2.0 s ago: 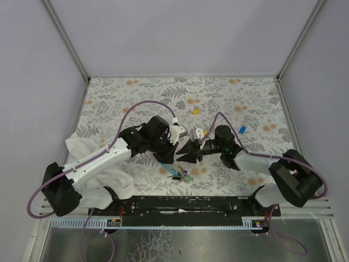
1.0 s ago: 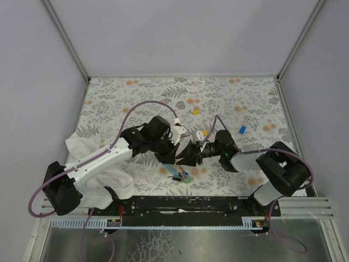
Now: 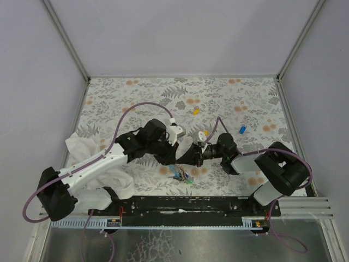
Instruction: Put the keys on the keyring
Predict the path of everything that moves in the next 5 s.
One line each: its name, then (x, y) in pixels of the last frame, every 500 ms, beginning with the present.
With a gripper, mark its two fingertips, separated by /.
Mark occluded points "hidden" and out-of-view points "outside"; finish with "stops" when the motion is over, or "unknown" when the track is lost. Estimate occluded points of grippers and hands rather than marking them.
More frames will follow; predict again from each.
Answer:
robot's left gripper: (175, 160)/(176, 162) (172, 159)/(175, 162) (177, 157)/(179, 161) (178, 158)/(180, 162) (178, 159)/(180, 163) (180, 160)/(182, 163) (181, 160)/(181, 160) (179, 155)/(179, 155) (176, 163)/(176, 163) (178, 166)/(178, 166) (179, 166)/(179, 166)
robot's right gripper: (176, 162)/(176, 162) (179, 160)/(179, 160) (180, 159)/(180, 159) (180, 159)/(180, 159) (181, 160)/(181, 160) (181, 160)/(181, 160) (181, 159)/(181, 159) (184, 161)/(185, 156) (184, 165)/(184, 160) (181, 166)/(180, 161) (178, 167)/(178, 163)

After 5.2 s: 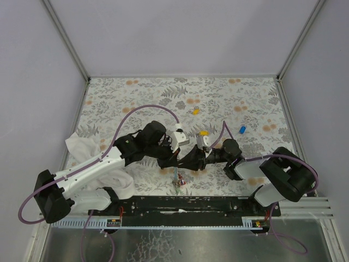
large keyring with blue handle and tagged keys: (177, 172) (176, 173) (175, 173) (176, 175) (181, 178) (185, 179) stops
robot's left gripper: (179, 165)/(179, 165) (179, 166)/(179, 166) (180, 167)/(180, 167) (180, 167)/(180, 167) (180, 165)/(180, 166) (181, 162)/(184, 166) (188, 178)/(190, 181) stops
robot's right gripper: (178, 167)/(177, 163) (178, 168)/(177, 164) (178, 169)/(177, 165) (178, 169)/(177, 166) (178, 167)/(177, 165) (187, 157)/(189, 152) (201, 175)/(205, 174) (204, 184)/(207, 182) (200, 184)/(203, 183) (199, 180)/(203, 178) (203, 176)/(206, 175)

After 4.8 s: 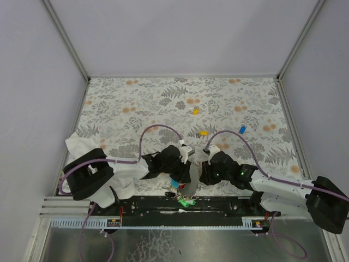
robot's right gripper: (200, 180)/(203, 178) (205, 177)/(209, 176) (200, 181)/(207, 178) (204, 177)/(209, 175) (201, 181)/(209, 178) (201, 180)/(207, 177) (203, 177)/(208, 175) (203, 174)/(208, 172) (203, 181)/(206, 180) (200, 180)/(203, 179) (198, 179)/(201, 178)

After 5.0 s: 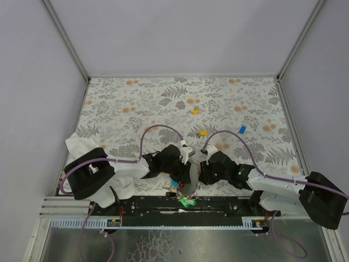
large keyring with blue handle and tagged keys: (185, 179) (185, 177) (185, 176) (183, 174) (179, 173) (177, 171) (178, 168) (180, 162) stops
robot's left gripper: (188, 180)/(191, 183) (188, 180)/(190, 182) (188, 179)/(190, 181) (184, 172)/(186, 174) (184, 163)/(186, 166) (180, 166)/(181, 169) (176, 157)/(178, 162) (174, 155)/(176, 161) (178, 159)/(179, 165) (180, 159)/(181, 163) (182, 161)/(182, 161)
robot's right gripper: (198, 180)/(201, 178) (197, 181)/(199, 180) (198, 184)/(198, 184) (196, 178)/(196, 178) (190, 170)/(190, 170) (185, 167)/(185, 167) (183, 165)/(183, 165) (183, 159)/(183, 159) (182, 160)/(182, 160) stops

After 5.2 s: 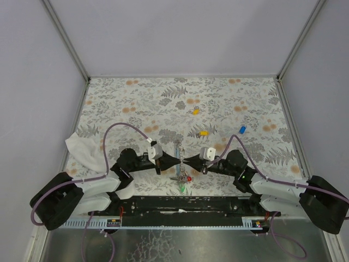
large keyring with blue handle and tagged keys: (179, 164) (176, 164) (173, 161) (170, 158) stops
key with blue tag: (242, 129) (242, 129) (242, 129) (242, 129) (242, 129) (242, 129) (228, 143) (217, 157) (215, 160) stops
robot's left gripper: (181, 160)/(181, 160) (178, 161)/(178, 161) (175, 154)/(175, 154) (172, 149)/(172, 149) stops
robot's right gripper: (183, 162)/(184, 160) (190, 150)/(200, 139) (198, 138)/(214, 130) (210, 128)/(226, 125) (232, 125)/(244, 127) (238, 126)/(244, 128) (231, 140)/(234, 141) (212, 157)/(217, 159) (210, 154)/(218, 153) (209, 159)/(213, 157) (211, 162)/(213, 160)

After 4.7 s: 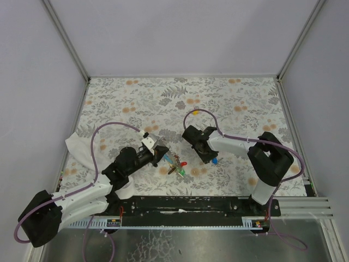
key with blue tag: (214, 160) (214, 159) (215, 159) (216, 159) hidden hidden hidden hidden hidden hidden (200, 162)
robot's right gripper: (209, 161)/(212, 159) (211, 162)/(213, 160) (211, 164)/(214, 162) (213, 163)/(213, 163) (204, 157)/(204, 157) (196, 161)/(196, 161) (195, 163)/(195, 163) (190, 155)/(194, 153) (196, 164)/(200, 162) (194, 162)/(197, 160) (194, 161)/(195, 161)

